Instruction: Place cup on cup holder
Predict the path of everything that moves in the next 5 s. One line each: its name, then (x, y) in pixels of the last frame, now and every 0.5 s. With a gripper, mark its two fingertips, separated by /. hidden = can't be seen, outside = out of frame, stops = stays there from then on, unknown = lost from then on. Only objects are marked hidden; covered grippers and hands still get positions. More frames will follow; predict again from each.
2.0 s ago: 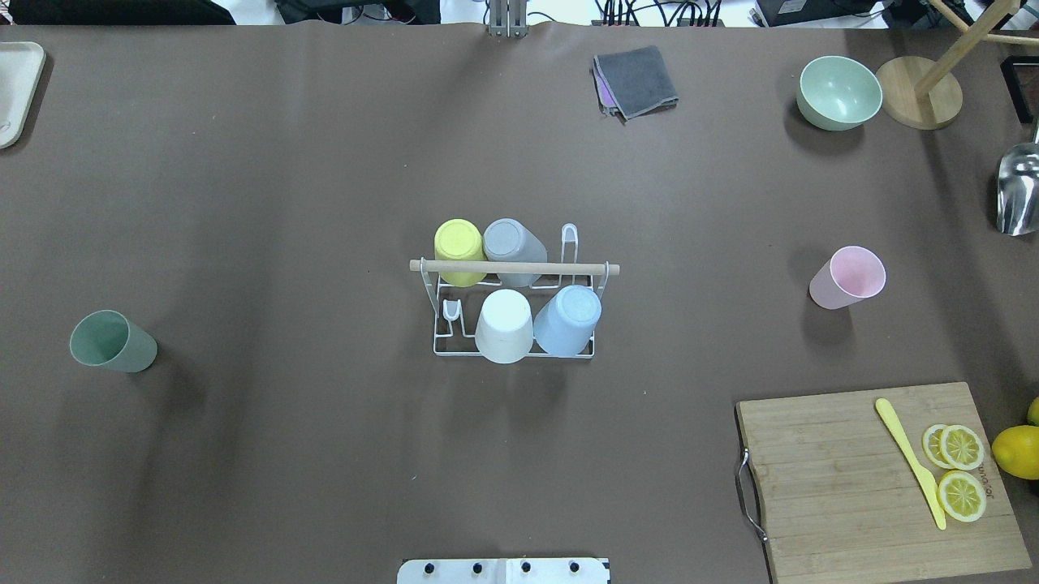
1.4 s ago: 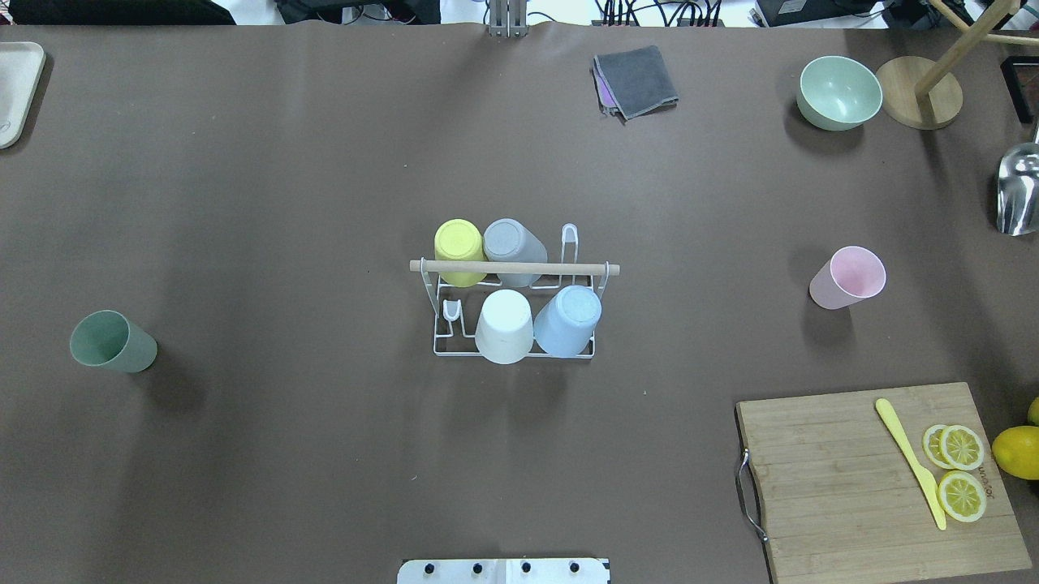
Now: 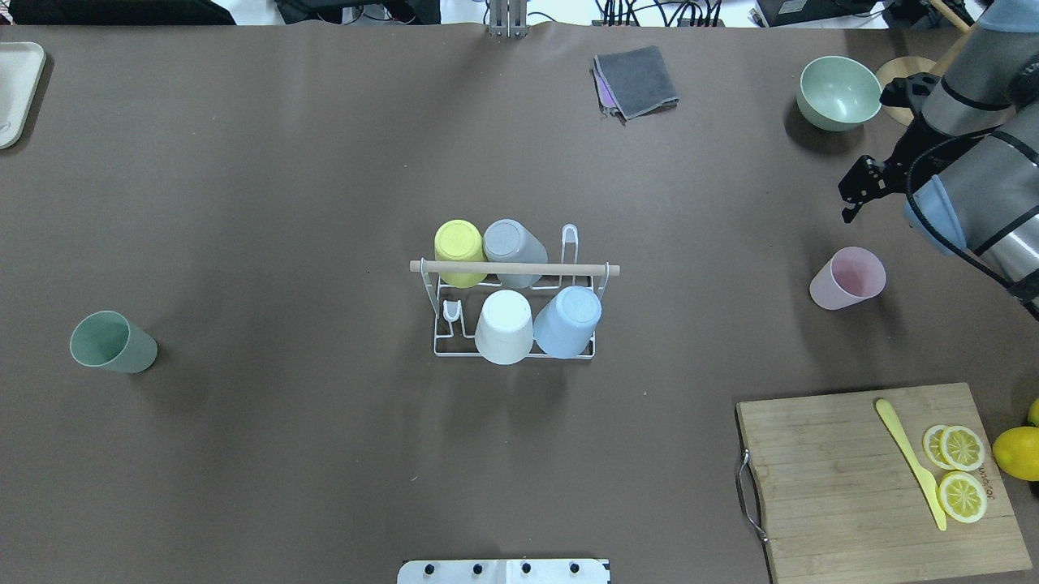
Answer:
green cup: (112, 342) (112, 342) (112, 342) (112, 342) (112, 342) (110, 343) (106, 345) (103, 347) (94, 358) (94, 370) (96, 357)
robot's left gripper: outside outside/(1, 57) (8, 136)/(85, 139) (61, 191)/(134, 191) (68, 256)/(137, 259) (77, 292)/(144, 299) (78, 324)/(142, 332) (73, 347)/(137, 356) (75, 371)/(133, 379) (85, 381)/(132, 387) (88, 377)/(136, 383)
robot's right gripper: (846, 217)/(906, 220) (813, 214)/(872, 216) (801, 219)/(859, 220) (806, 224)/(864, 222) (809, 233)/(868, 230) (806, 248)/(864, 243) (806, 262)/(864, 257) (810, 272)/(867, 267) (809, 287)/(864, 282) (816, 299)/(864, 294) (826, 284)/(867, 281)

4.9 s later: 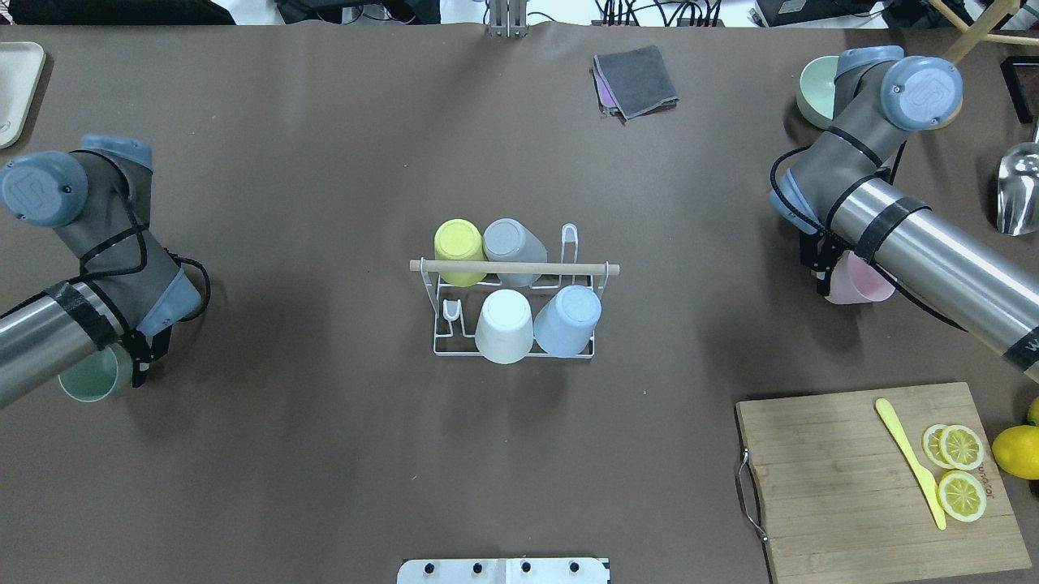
green cup: (97, 368) (89, 314) (80, 259) (79, 169) (100, 114) (125, 38) (187, 6) (248, 4) (350, 93) (424, 188) (435, 253)
pink cup: (857, 276) (841, 241) (825, 207) (824, 175) (858, 123) (922, 72) (941, 49) (917, 45) (849, 69) (765, 97) (681, 121)
robot's left gripper: (88, 379)/(135, 385) (82, 333)/(131, 336) (84, 278)/(130, 274) (88, 183)/(131, 174) (111, 115)/(150, 103) (133, 27)/(168, 14) outside outside (353, 54)/(389, 60) (418, 157)/(459, 169) (430, 231)/(471, 247)
robot's right gripper: (825, 291)/(866, 288) (815, 249)/(853, 246) (790, 215)/(816, 215) (792, 184)/(804, 185) (829, 125)/(825, 126) (904, 74)/(877, 67) (928, 57)/(887, 43) (919, 59)/(874, 36) (865, 72)/(822, 39) (780, 109)/(743, 70) (686, 138)/(654, 96)

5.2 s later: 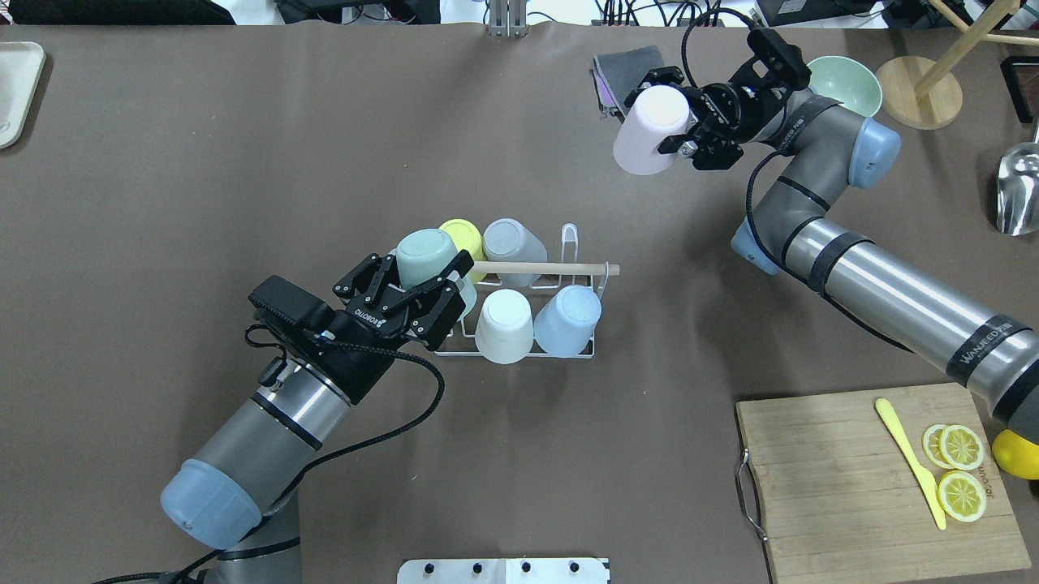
green cup: (435, 274) (435, 285) (432, 287) (429, 287) (429, 287) (437, 290) (442, 302) (447, 314) stops
pink cup: (651, 130) (614, 135) (588, 155) (568, 195) (562, 212) (565, 216) (566, 229) (568, 243) stops
robot's left gripper: (426, 240)/(467, 257) (427, 253)/(467, 269) (423, 253)/(462, 269) (419, 252)/(459, 268) (420, 252)/(460, 267) (426, 254)/(467, 270) (426, 253)/(467, 269) (399, 245)/(459, 266) (380, 207)/(442, 225) (299, 80)/(370, 97) (225, 45)/(291, 61)
robot's right gripper: (659, 148)/(629, 106) (615, 157)/(589, 115) (594, 175)/(566, 133) (572, 218)/(543, 177) (569, 233)/(539, 193) (570, 234)/(540, 194) (583, 228)/(544, 173) (601, 183)/(560, 132) (661, 106)/(607, 109) (666, 74)/(636, 132) (669, 151)/(683, 205)

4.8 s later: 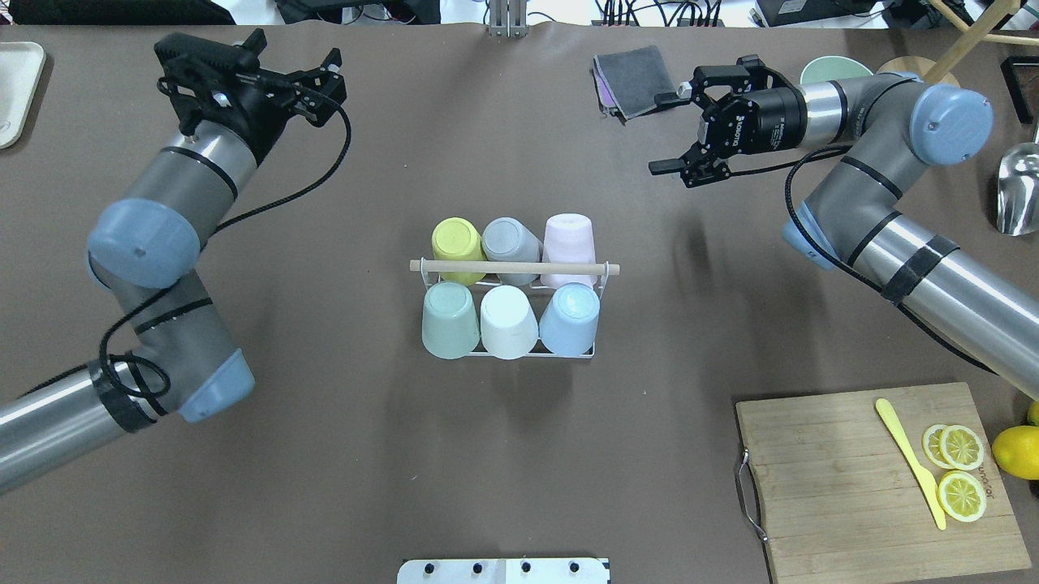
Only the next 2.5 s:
robot's left gripper: (265, 40)/(334, 59) (166, 75)/(229, 89) (23, 163)/(80, 173) outside outside outside
robot's right gripper: (656, 109)/(651, 168) (693, 194)/(722, 241) (810, 250)/(857, 264) (881, 287)/(927, 278) (952, 252)/(1005, 237) (1037, 216)/outside

